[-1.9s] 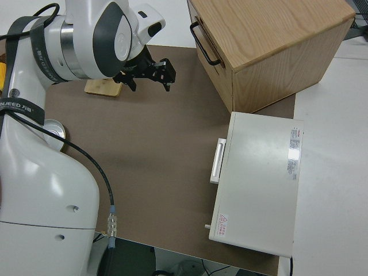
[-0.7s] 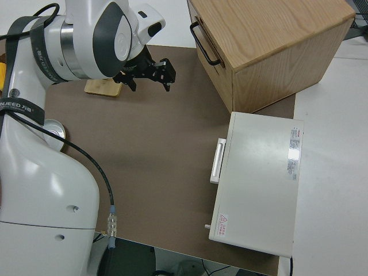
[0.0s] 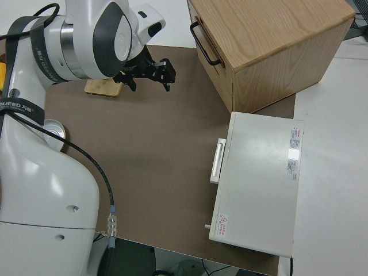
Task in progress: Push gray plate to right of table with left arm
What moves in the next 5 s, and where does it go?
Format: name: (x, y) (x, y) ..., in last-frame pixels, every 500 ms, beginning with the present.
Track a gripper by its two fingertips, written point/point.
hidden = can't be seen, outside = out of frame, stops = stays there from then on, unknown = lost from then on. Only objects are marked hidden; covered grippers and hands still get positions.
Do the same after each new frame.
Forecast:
gray plate: (48, 137) (48, 137) (48, 137) (48, 137) (48, 137) (48, 137) (48, 138) (48, 139) (48, 139) (59, 142) (72, 144)
left gripper: (35, 117)/(20, 120) (35, 122)/(21, 126) (36, 128)/(23, 132) (38, 134)/(25, 138) (39, 137)/(27, 141) (39, 140)/(29, 142) (37, 141)/(30, 143) (36, 141)/(32, 143) (36, 141)/(32, 143) (45, 143)/(42, 145) (57, 145)/(54, 148)

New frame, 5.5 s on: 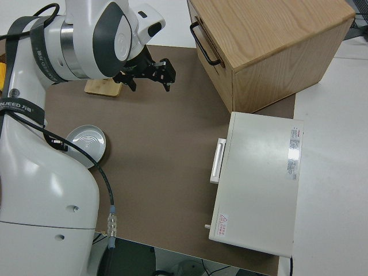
gray plate: (85, 147) (101, 150) (117, 152) (130, 154) (135, 155) (140, 155) stops
left gripper: (68, 148)/(66, 151) (84, 151)/(81, 154) (99, 154)/(96, 157) (113, 157)/(108, 159) (120, 157)/(110, 160) (127, 157)/(111, 161) (122, 152)/(103, 156) (114, 145)/(93, 148) (103, 137)/(81, 140) (78, 129)/(57, 131) (53, 121)/(35, 122)

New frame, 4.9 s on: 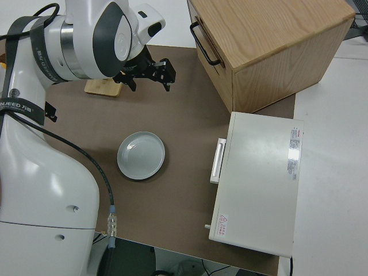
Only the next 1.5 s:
left gripper: (55, 122)/(36, 123) (40, 115)/(24, 118) (38, 114)/(22, 116) (36, 113)/(21, 115)

